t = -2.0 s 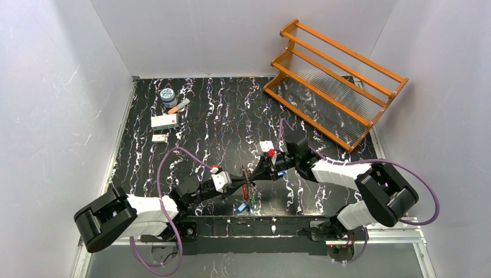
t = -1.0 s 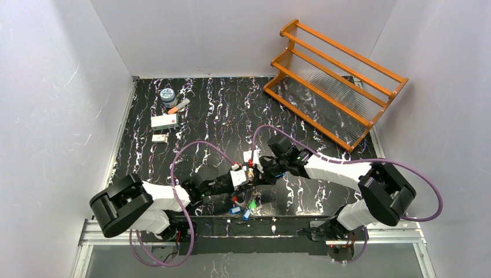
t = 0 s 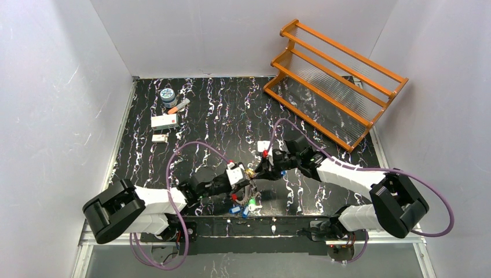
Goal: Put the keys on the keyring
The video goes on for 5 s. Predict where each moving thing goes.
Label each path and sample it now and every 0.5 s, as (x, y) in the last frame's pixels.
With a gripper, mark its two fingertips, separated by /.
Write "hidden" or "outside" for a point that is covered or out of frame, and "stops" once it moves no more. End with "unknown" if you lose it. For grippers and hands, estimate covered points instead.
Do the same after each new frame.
robot's right gripper: (254, 178)/(254, 172) (255, 180)/(254, 173) (253, 185)/(252, 179) (251, 182)/(251, 182) (248, 182)/(248, 182) (248, 182)/(248, 179) (250, 181)/(250, 176) (248, 182)/(247, 179) (248, 179)/(248, 179) (256, 182)/(256, 182) (256, 183)/(256, 183)

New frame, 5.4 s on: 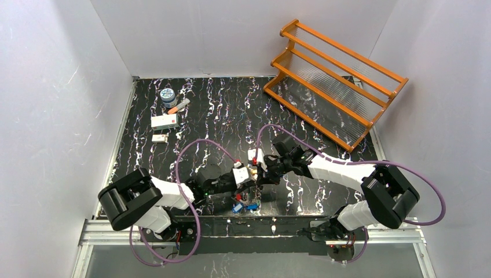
robot's left gripper: (256, 183)/(256, 184) (253, 182)/(253, 183) (249, 179)/(249, 180) (249, 178)/(250, 179) (249, 179)/(249, 180) (248, 180)/(248, 181) (246, 182)/(247, 183) (246, 179)/(247, 180) (245, 178)/(246, 179) (245, 173)/(245, 174) (253, 170)/(253, 171)
robot's right gripper: (256, 184)/(256, 184) (256, 184)/(255, 179) (256, 180)/(256, 173) (253, 182)/(253, 180) (250, 181)/(250, 181) (246, 182)/(246, 182) (242, 185)/(242, 185) (248, 183)/(247, 179) (252, 183)/(252, 172) (253, 172)/(260, 153) (258, 148)/(273, 139)

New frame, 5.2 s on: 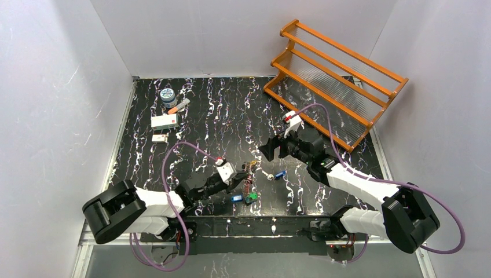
large keyring with red handle and tagged keys: (248, 182) (238, 185) (233, 186) stops
robot's left gripper: (248, 173)/(249, 173) (228, 161)/(242, 175) (216, 159)/(236, 168) (202, 163)/(224, 162) (207, 166)/(222, 161) (219, 166)/(226, 164) (229, 160)/(232, 159) (225, 156)/(233, 155) (210, 168)/(221, 167) (216, 176)/(223, 175) (226, 169)/(229, 169)
robot's right gripper: (259, 147)/(275, 138) (257, 151)/(272, 144) (253, 162)/(265, 156) (247, 172)/(254, 169) (241, 176)/(245, 175) (238, 173)/(239, 172) (241, 171)/(243, 171) (247, 170)/(256, 167) (246, 171)/(253, 167) (245, 179)/(249, 178) (244, 179)/(247, 178)

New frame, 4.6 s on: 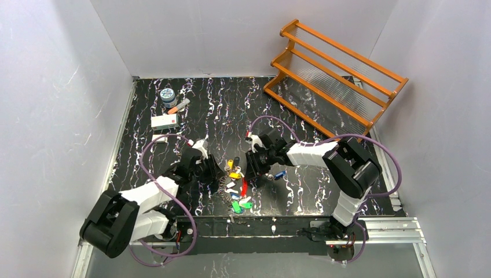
large keyring with red handle and tagged keys: (235, 186) (233, 185) (232, 184) (231, 184) (231, 184) (236, 182) (242, 174) (239, 168) (237, 166) stops
robot's left gripper: (219, 174)/(224, 173) (226, 169)/(228, 169) (221, 170)/(223, 170) (209, 168)/(215, 166) (217, 164)/(222, 164) (221, 168)/(224, 168) (220, 173)/(221, 173) (228, 173)/(229, 173) (231, 172)/(234, 172) (219, 164)/(224, 164) (218, 167)/(224, 167)
robot's right gripper: (244, 180)/(248, 178) (244, 179)/(246, 178) (240, 171)/(241, 170) (240, 161)/(240, 161) (234, 187)/(234, 187) (240, 180)/(240, 180) (242, 160)/(242, 160) (229, 159)/(229, 159) (228, 168)/(228, 168) (241, 160)/(244, 158) (246, 172)/(246, 172)

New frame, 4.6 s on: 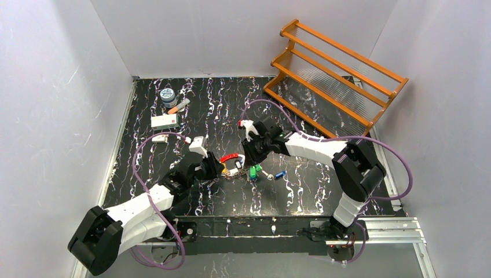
robot's right gripper: (245, 165)/(247, 163) (245, 172)/(245, 172) (245, 157)/(248, 156) (245, 161)/(245, 161) (243, 181)/(243, 181) (247, 162)/(247, 162) (246, 154)/(247, 154) (241, 167)/(241, 167) (229, 167)/(229, 167) (233, 159)/(235, 158) (246, 158)/(247, 158)

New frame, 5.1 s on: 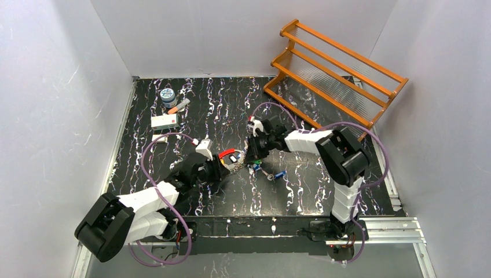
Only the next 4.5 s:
robot's left gripper: (223, 170)/(229, 170) (224, 170)/(229, 170) (216, 167)/(222, 167) stops
robot's right gripper: (244, 162)/(245, 162) (233, 167)/(234, 167) (231, 159)/(235, 158) (238, 164)/(241, 164) (235, 167)/(236, 167) (237, 163)/(237, 163) (246, 154)/(254, 150) (243, 158)/(245, 158) (243, 161)/(244, 161) (244, 156)/(247, 156)

